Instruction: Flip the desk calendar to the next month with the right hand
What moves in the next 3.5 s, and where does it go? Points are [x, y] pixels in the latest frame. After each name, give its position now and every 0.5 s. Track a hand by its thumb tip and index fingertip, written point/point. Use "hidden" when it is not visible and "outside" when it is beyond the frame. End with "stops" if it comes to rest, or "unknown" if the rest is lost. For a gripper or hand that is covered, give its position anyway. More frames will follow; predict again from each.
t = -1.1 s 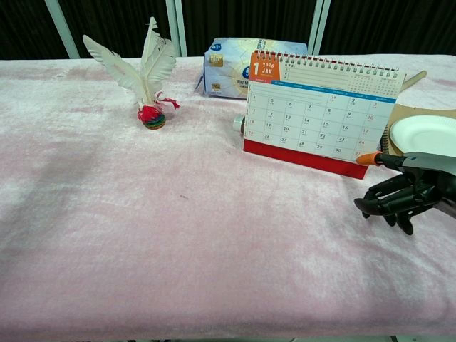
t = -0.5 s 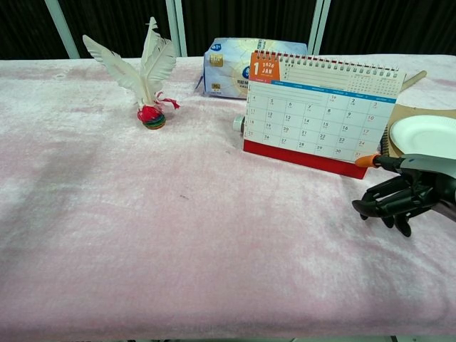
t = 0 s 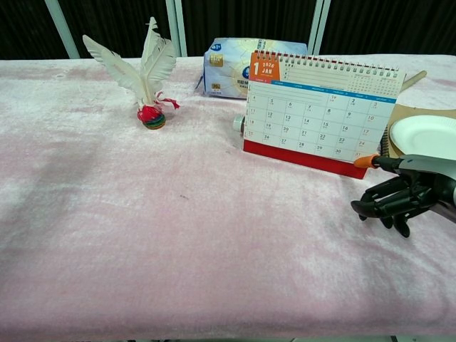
January desk calendar page: [321, 108] [318, 107] [315, 102] [320, 73] [338, 24] [338, 21] hidden hidden
right robot hand: [352, 204]/[355, 163] [344, 198]/[346, 159] [327, 186]/[329, 150] [311, 173]/[311, 133] outside [396, 28]/[381, 2] [415, 86]/[393, 9] outside

